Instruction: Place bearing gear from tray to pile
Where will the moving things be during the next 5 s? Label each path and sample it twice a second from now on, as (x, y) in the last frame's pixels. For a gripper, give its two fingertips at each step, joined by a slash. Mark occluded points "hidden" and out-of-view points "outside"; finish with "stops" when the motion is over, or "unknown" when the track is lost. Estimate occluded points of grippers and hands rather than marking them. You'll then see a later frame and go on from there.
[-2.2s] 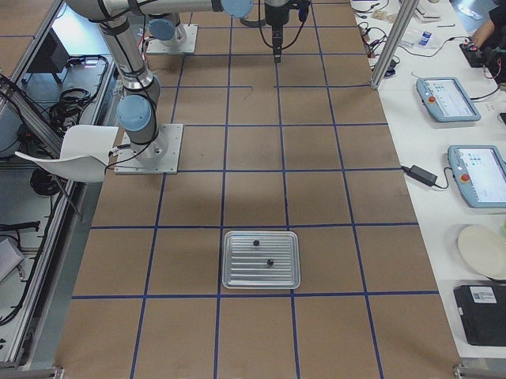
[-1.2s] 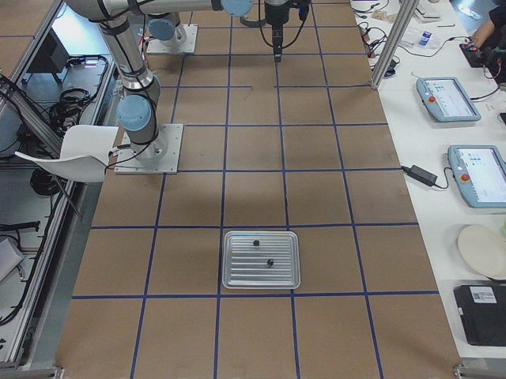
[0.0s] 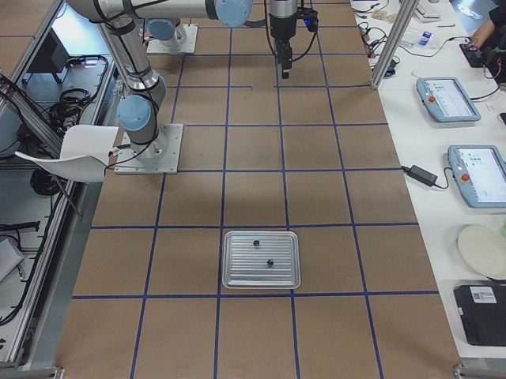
small black bearing gear: (256, 243) (256, 243) (256, 243) hidden hidden hidden hidden (267, 228) (270, 192) (274, 125) (274, 96)
robot's right gripper: (281, 63)/(285, 78) (277, 116)/(287, 134) (277, 187)/(289, 209) (261, 227)/(274, 248) (251, 237)/(264, 255) (250, 236)/(261, 252) (253, 241)/(258, 248) (255, 240)/(258, 245) (268, 179)/(271, 184) (276, 109)/(277, 113) (274, 83)/(274, 87)

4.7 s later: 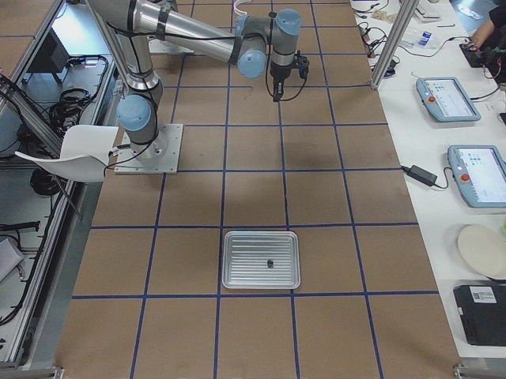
small black bearing gear: (276, 100) (273, 93) (270, 87) hidden hidden hidden hidden (270, 87) stops
robot's left gripper: outside outside outside outside outside/(272, 7) (277, 30)/(276, 41) (278, 60)/(276, 72) (272, 72)/(270, 84) (270, 75)/(269, 86) (271, 79)/(270, 88) (272, 82)/(271, 86)
robot's right gripper: (275, 95)/(276, 99) (273, 81)/(273, 85) (270, 81)/(269, 85) (280, 75)/(279, 89) (286, 92)/(288, 108) (281, 133)/(289, 151) (272, 182)/(283, 202) (273, 232)/(286, 252) (265, 249)/(277, 269) (266, 253)/(275, 269) (266, 255)/(274, 270)

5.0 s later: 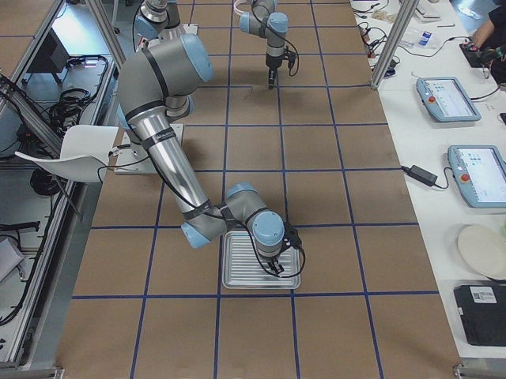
small black bearing gear: (270, 87) (277, 71) hidden hidden hidden hidden hidden hidden hidden hidden hidden
small black bearing gear: hidden hidden hidden hidden hidden hidden (267, 110) (267, 98) (267, 86) stops
robot's left gripper: (272, 83)/(271, 86) (278, 68)/(278, 71) (280, 29)/(279, 31) outside/(273, 0) outside outside/(266, 2) outside outside outside (271, 4)/(272, 14) (271, 35)/(273, 46)
robot's right gripper: (266, 255)/(274, 270) (267, 257)/(273, 268) (268, 260)/(271, 266) (269, 246)/(273, 252) (275, 193)/(277, 199) (270, 137)/(271, 141) (266, 99)/(265, 102) (268, 77)/(266, 81) (271, 72)/(268, 79) (289, 57)/(284, 70) (293, 37)/(288, 51)

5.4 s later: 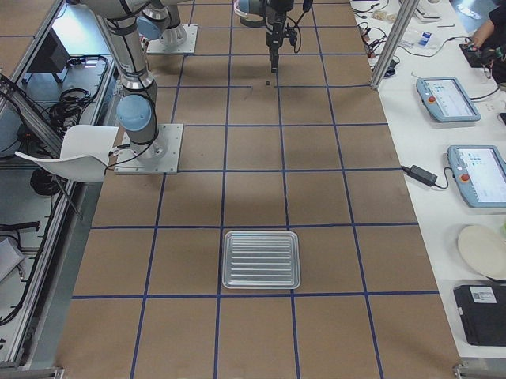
robot's left gripper: (272, 58)/(274, 69) (269, 72)/(270, 84) (268, 76)/(269, 85) (270, 78)/(270, 81) (273, 55)/(273, 58) (274, 14)/(273, 17) outside/(261, 2) (260, 7)/(259, 9) (259, 6)/(258, 8) (258, 5)/(257, 7) outside/(258, 2)
robot's right gripper: (280, 35)/(276, 49) (276, 44)/(276, 58) (285, 42)/(285, 56) (282, 40)/(282, 55) (274, 40)/(273, 55) stops

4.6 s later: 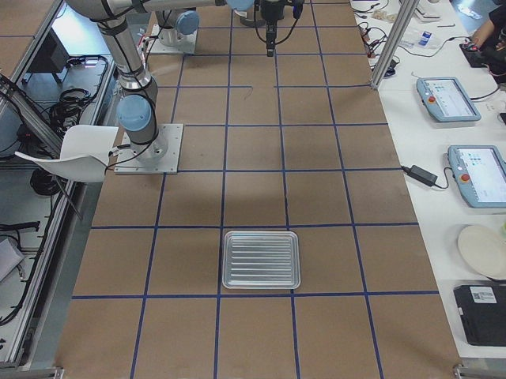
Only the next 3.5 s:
robot's left gripper: (258, 4)/(257, 7) outside/(259, 0) outside outside outside outside outside outside

